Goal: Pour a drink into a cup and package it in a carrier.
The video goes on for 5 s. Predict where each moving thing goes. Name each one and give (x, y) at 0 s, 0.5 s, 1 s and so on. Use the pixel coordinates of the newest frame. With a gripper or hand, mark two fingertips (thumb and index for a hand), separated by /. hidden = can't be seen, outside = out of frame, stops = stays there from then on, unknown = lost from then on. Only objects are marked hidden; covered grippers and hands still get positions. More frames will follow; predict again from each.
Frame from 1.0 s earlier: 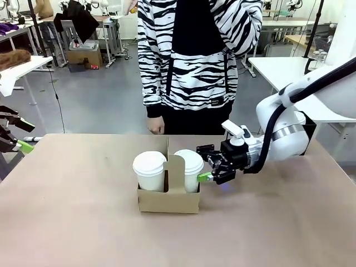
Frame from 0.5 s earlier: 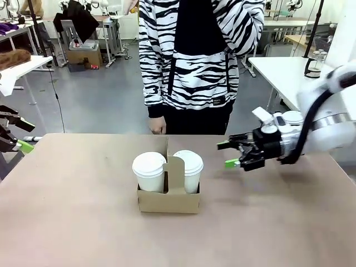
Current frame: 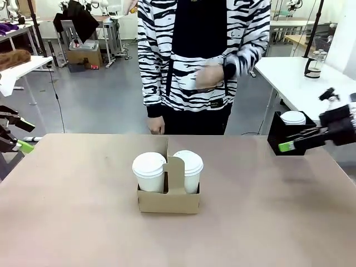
brown cardboard cup carrier: (169, 184) (169, 184) (169, 184) (169, 184) (170, 175) (184, 143) (221, 101) (270, 84) (309, 73) (320, 70) (323, 69)
white lidded paper cup: (150, 176) (150, 176) (150, 176) (150, 176) (152, 165) (170, 134) (213, 94) (263, 80) (301, 69) (315, 67) (320, 67)
white lidded paper cup: (188, 174) (188, 174) (188, 174) (188, 174) (190, 164) (200, 135) (233, 95) (280, 78) (318, 69) (326, 66) (327, 65)
hand on the left: (162, 133)/(158, 134) (163, 124)/(159, 127) (163, 114)/(160, 119) (168, 118)/(161, 125) (176, 131)/(169, 138) (193, 112)/(189, 116) (232, 75)/(228, 77) (278, 60)/(275, 62) (321, 48)/(318, 52) (335, 46)/(333, 50) (338, 46)/(338, 48)
hand on the right: (196, 72)/(194, 84) (206, 93)/(207, 102) (217, 115)/(220, 120) (224, 131)/(227, 133) (216, 116)/(215, 119) (210, 106)/(209, 110) outside outside outside outside outside
robot's right gripper: (284, 143)/(277, 149) (315, 142)/(303, 145) (309, 142)/(299, 145) stops

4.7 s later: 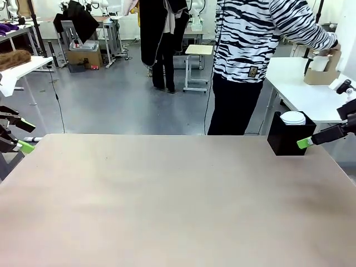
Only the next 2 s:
hand on the left: (339, 46)/(337, 50) (337, 45)/(339, 47) (280, 79)/(278, 82) (262, 95)/(259, 99) (256, 104)/(254, 108)

